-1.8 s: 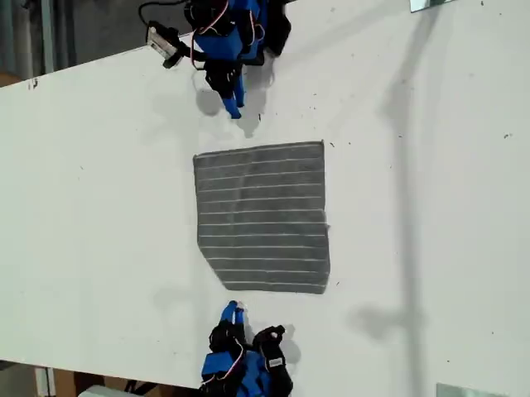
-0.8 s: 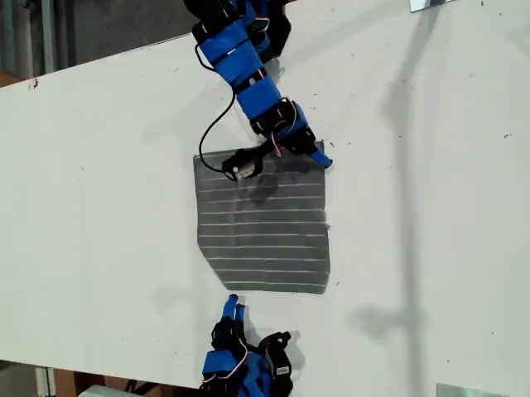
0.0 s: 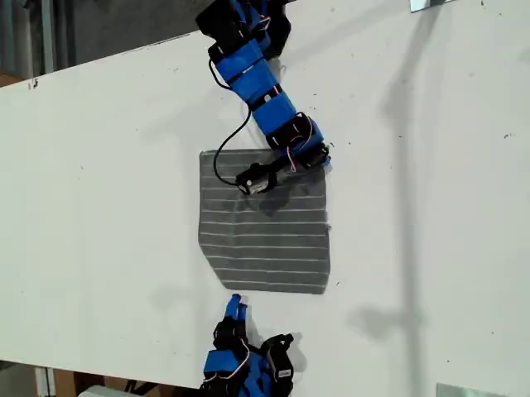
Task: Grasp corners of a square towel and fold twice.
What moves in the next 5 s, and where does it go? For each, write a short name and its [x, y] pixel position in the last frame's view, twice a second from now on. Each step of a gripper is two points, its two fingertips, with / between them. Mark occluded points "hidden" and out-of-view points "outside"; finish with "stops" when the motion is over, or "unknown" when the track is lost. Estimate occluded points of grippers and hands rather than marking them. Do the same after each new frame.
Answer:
gray striped towel: [265, 218] [265, 218] [265, 218] [265, 218] [265, 218] [270, 216] [274, 216] [253, 219] [234, 222] [227, 222] [227, 220]
robot's left gripper: [243, 302]/[240, 297] [250, 314]/[250, 308] [305, 290]/[309, 281] [316, 291]/[320, 283] [318, 294]/[320, 284] [336, 268]/[337, 268] [323, 268]/[323, 268] [240, 292]/[240, 292] [216, 294]/[216, 294] [195, 283]/[195, 283] [203, 282]/[203, 282]
robot's right gripper: [318, 151]/[321, 155] [318, 152]/[319, 153] [318, 151]/[318, 151] [318, 150]/[319, 151] [318, 150]/[319, 151] [321, 148]/[321, 148] [313, 148]/[314, 149] [237, 160]/[237, 160] [201, 157]/[201, 158] [192, 156]/[192, 156] [200, 155]/[200, 155]

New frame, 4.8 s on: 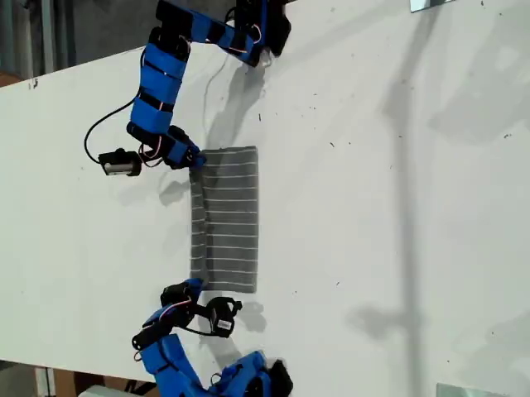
gray striped towel: [224, 219] [232, 220] [238, 220] [239, 220] [239, 220] [239, 219] [238, 201] [234, 163] [229, 178] [227, 186] [226, 190]
robot's left gripper: [198, 282]/[198, 281] [221, 281]/[221, 281] [237, 283]/[237, 283] [241, 283]/[241, 283] [233, 285]/[234, 271] [225, 308]/[223, 296] [227, 313]/[222, 304] stops
robot's right gripper: [196, 154]/[196, 154] [219, 156]/[219, 156] [240, 152]/[240, 152] [248, 151]/[248, 152] [238, 144]/[252, 173] [230, 135]/[242, 166] [236, 124]/[238, 129] [242, 94]/[242, 95] [217, 127]/[217, 128] [216, 176]/[216, 177] [215, 193]/[223, 208]

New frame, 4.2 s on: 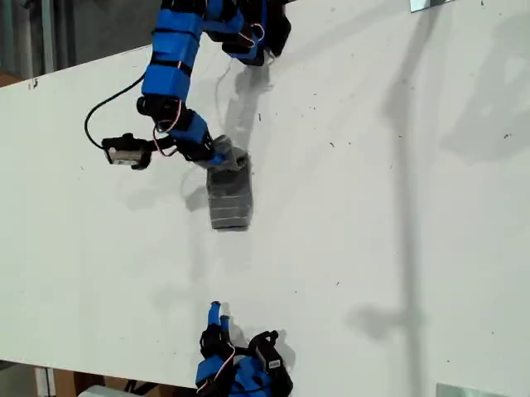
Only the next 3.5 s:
gray striped towel: [228, 184] [227, 188] [226, 192] stops
robot's left gripper: [223, 314]/[218, 305] [223, 314]/[218, 305] [223, 314]/[218, 305] [223, 314]/[218, 305] [223, 314]/[219, 305] [235, 304]/[233, 300] [245, 302]/[245, 302] [255, 304]/[255, 304]
robot's right gripper: [213, 152]/[213, 152] [217, 185]/[218, 187] [214, 198]/[224, 215] [201, 197]/[212, 215] [236, 137]/[235, 155] [254, 112]/[248, 128] [251, 104]/[246, 113] [224, 94]/[217, 102]

